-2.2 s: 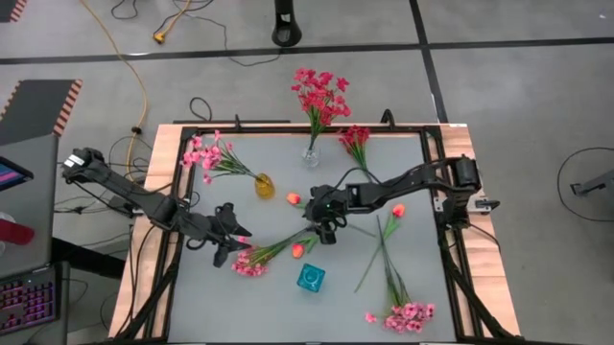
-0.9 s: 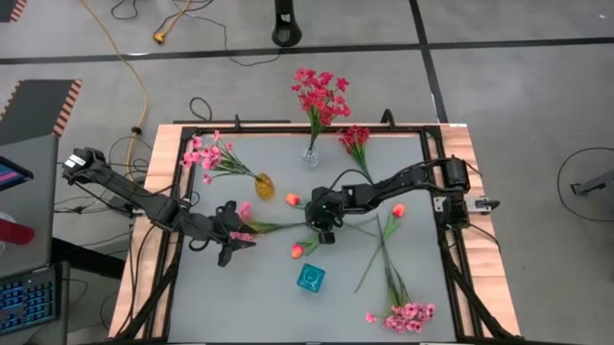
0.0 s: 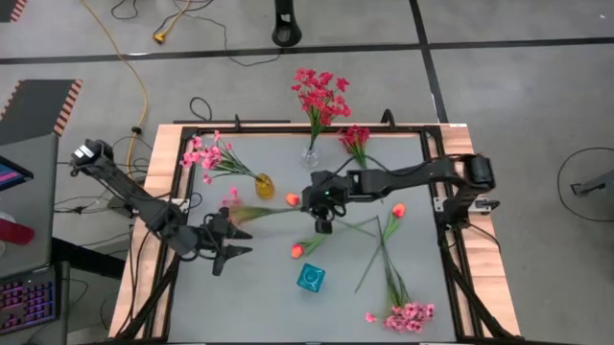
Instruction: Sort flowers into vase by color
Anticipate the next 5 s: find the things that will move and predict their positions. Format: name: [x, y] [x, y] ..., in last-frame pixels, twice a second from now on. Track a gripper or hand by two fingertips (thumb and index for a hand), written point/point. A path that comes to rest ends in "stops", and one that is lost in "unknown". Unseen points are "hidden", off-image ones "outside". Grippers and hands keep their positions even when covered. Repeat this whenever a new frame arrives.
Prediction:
pink flower bunch: [249, 211] [244, 196] [232, 183] [220, 177] [208, 195] [205, 199] [204, 199] [210, 193] [214, 187] [218, 180] [224, 168]
robot's left gripper: [252, 238]/[252, 249] [252, 240]/[251, 250] [252, 226]/[253, 237] [248, 206]/[250, 219] [247, 196]/[250, 209] [249, 195]/[251, 209] [251, 196]/[252, 202] [253, 197]/[254, 197] [253, 187]/[253, 188] [256, 189]/[256, 189] [251, 166]/[251, 167]
robot's right gripper: [302, 210]/[302, 209] [312, 200]/[311, 198] [311, 190]/[311, 188] [289, 186]/[289, 184] [269, 199]/[269, 197] [265, 205]/[265, 203] [266, 207]/[266, 205] [270, 208]/[269, 201] [290, 206]/[288, 191] [295, 201]/[294, 187] [295, 200]/[294, 186]

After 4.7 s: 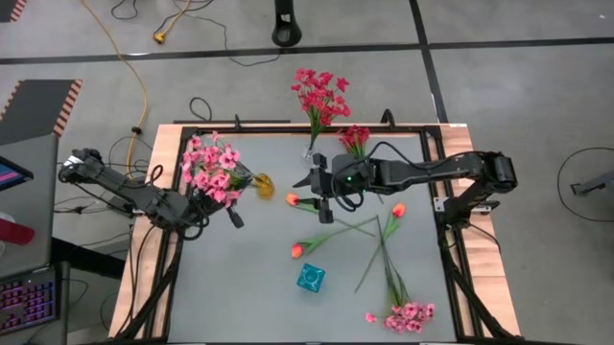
pink flower bunch: [220, 176] [226, 162] [226, 156] [228, 157] [230, 158] [232, 159] [239, 167] [238, 169] [235, 170] [233, 172] [232, 175]
robot's left gripper: [251, 177]/[252, 177] [254, 164]/[254, 164] [253, 159]/[253, 159] [254, 161]/[254, 161] [254, 163]/[254, 164] [248, 158]/[254, 163] [247, 168]/[253, 176] [241, 177]/[245, 188] [232, 190]/[234, 201] [225, 207]/[226, 217] [216, 214]/[218, 223]
robot's right gripper: [295, 200]/[294, 186] [295, 200]/[294, 186] [295, 200]/[294, 186] [295, 200]/[294, 186] [295, 200]/[294, 186] [295, 200]/[294, 186] [296, 201]/[295, 187] [296, 201]/[295, 187] [297, 202]/[296, 188] [307, 210]/[306, 197] [319, 212]/[318, 198]

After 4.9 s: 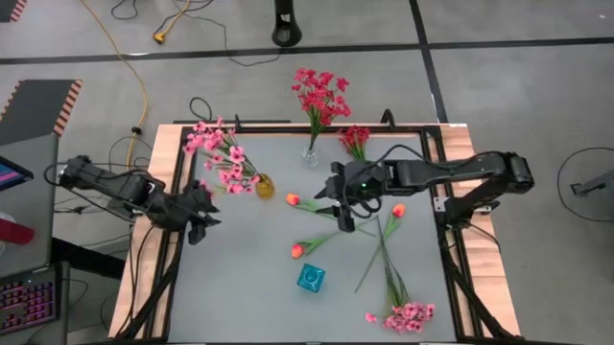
pink flower bunch: [400, 296] [400, 296] [400, 296] [400, 296] [400, 296] [401, 295] [405, 291] [405, 286] [377, 250] [345, 218] [317, 201]
orange tulip: [383, 240] [383, 240] [383, 240] [383, 240] [383, 240] [382, 240] [381, 240] [380, 241] [374, 239] [366, 236] [361, 232]
robot's left gripper: [219, 212]/[220, 222] [220, 222]/[221, 232] [235, 238]/[234, 249] [246, 249]/[245, 260] [247, 250]/[246, 261] [247, 249]/[246, 261] [247, 250]/[247, 261] [248, 249]/[247, 261] [248, 248]/[247, 260] [249, 246]/[248, 258] [250, 241]/[250, 253]
robot's right gripper: [317, 212]/[316, 198] [329, 216]/[330, 203] [352, 239]/[358, 229] [378, 262]/[386, 254] [385, 271]/[394, 261] [386, 278]/[394, 268] [388, 276]/[392, 271] [388, 272]/[388, 272] [370, 248]/[370, 248] [338, 220]/[337, 219] [312, 214]/[311, 213]

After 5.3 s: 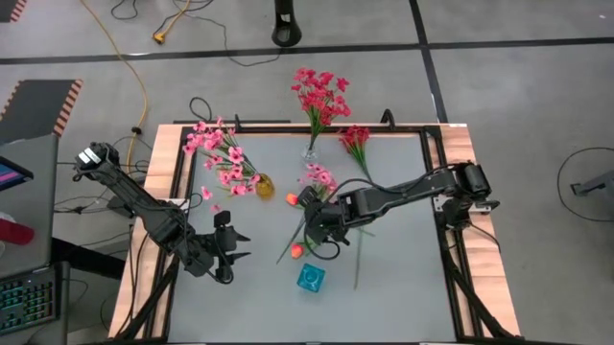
pink flower bunch: [310, 201] [307, 203] [302, 215] [303, 215] [303, 215] [303, 215] [303, 215] [303, 215] [312, 219] [326, 220] [325, 203]
orange tulip: [323, 213] [323, 213] [323, 213] [323, 213] [323, 213] [323, 213] [323, 213] [323, 213] [331, 219] [342, 229] [342, 229]
robot's left gripper: [250, 240]/[250, 252] [251, 239]/[251, 251] [252, 241]/[252, 252] [253, 239]/[254, 250] [267, 238]/[270, 249] [277, 241]/[280, 250] [282, 244]/[286, 253] [287, 248]/[291, 257] [286, 249]/[288, 252] [287, 248]/[287, 249] [291, 238]/[291, 238]
robot's right gripper: [309, 214]/[308, 213] [309, 216]/[306, 213] [306, 218]/[302, 211] [304, 211]/[307, 204] [306, 201]/[309, 193] [311, 186]/[314, 178] [309, 165]/[313, 158] [308, 164]/[312, 157] [308, 164]/[312, 156] [325, 152]/[329, 144] [347, 166]/[351, 159]

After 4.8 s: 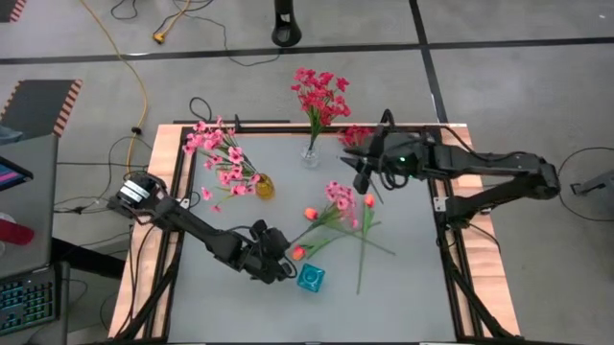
pink flower bunch: [326, 213] [324, 188] [333, 170] [337, 167] [340, 169] [344, 175] [347, 180] [345, 170] [342, 157] [319, 154] [295, 150]
robot's left gripper: [290, 243]/[290, 243] [290, 227]/[290, 227] [299, 215]/[299, 215] [304, 212]/[304, 213] [307, 217]/[307, 217] [308, 220]/[308, 220] [310, 220]/[310, 220] [294, 216]/[297, 225] [273, 233]/[273, 233] [270, 247]/[270, 247] [269, 247]/[269, 247]
robot's right gripper: [341, 159]/[345, 151] [349, 182]/[352, 176] [331, 201]/[333, 194] [318, 207]/[318, 199] [318, 204]/[318, 195] [318, 207]/[318, 200] [318, 204]/[318, 203] [316, 201]/[316, 200] [312, 174]/[312, 173] [299, 168]/[300, 167] [276, 165]/[276, 164]

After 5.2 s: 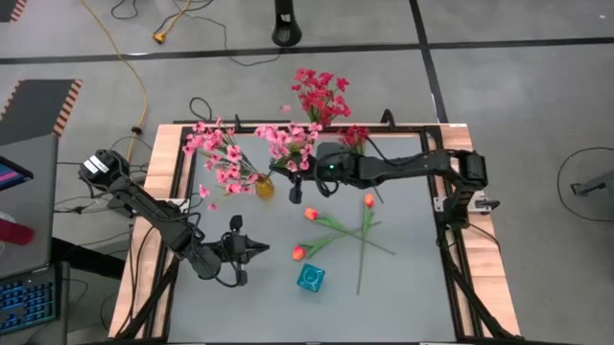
pink flower bunch: [285, 149] [287, 146] [290, 144] [287, 145] [281, 147] [280, 146] [290, 139] [286, 136] [289, 148] stops
hand on the left: outside outside outside outside [87, 115]/[93, 120] [116, 147]/[123, 152] [117, 148]/[123, 153] [139, 148]/[146, 153] [147, 138]/[154, 141] [155, 128]/[161, 131] [154, 130]/[160, 134]
hand on the right: outside outside outside outside [83, 103]/[94, 99] [156, 130]/[164, 131] [158, 130]/[167, 131] [155, 136]/[163, 137] [155, 135]/[162, 137] [158, 128]/[166, 128] [156, 131]/[164, 131]
robot's right gripper: [270, 168]/[271, 167] [271, 167]/[271, 166] [273, 160]/[273, 159] [273, 159]/[273, 159] [269, 166]/[269, 164] [268, 165]/[269, 163] [273, 172]/[277, 159] [283, 177]/[286, 162] [308, 194]/[310, 179] [320, 206]/[321, 191] [336, 207]/[337, 192]

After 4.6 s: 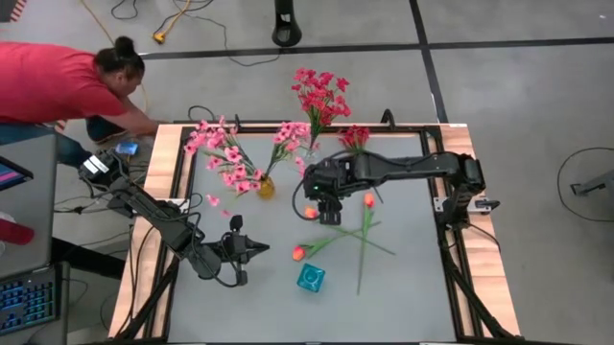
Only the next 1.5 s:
hand on the left: [156, 126]/[162, 129] [153, 131]/[159, 135] [150, 137]/[156, 141] [149, 141]/[154, 145]
hand on the right: [158, 127]/[167, 127] [156, 132]/[164, 132] [153, 137]/[160, 138] [152, 140]/[158, 142]
robot's right gripper: [320, 205]/[321, 190] [338, 208]/[339, 192] [357, 187]/[363, 173] [366, 159]/[377, 152]

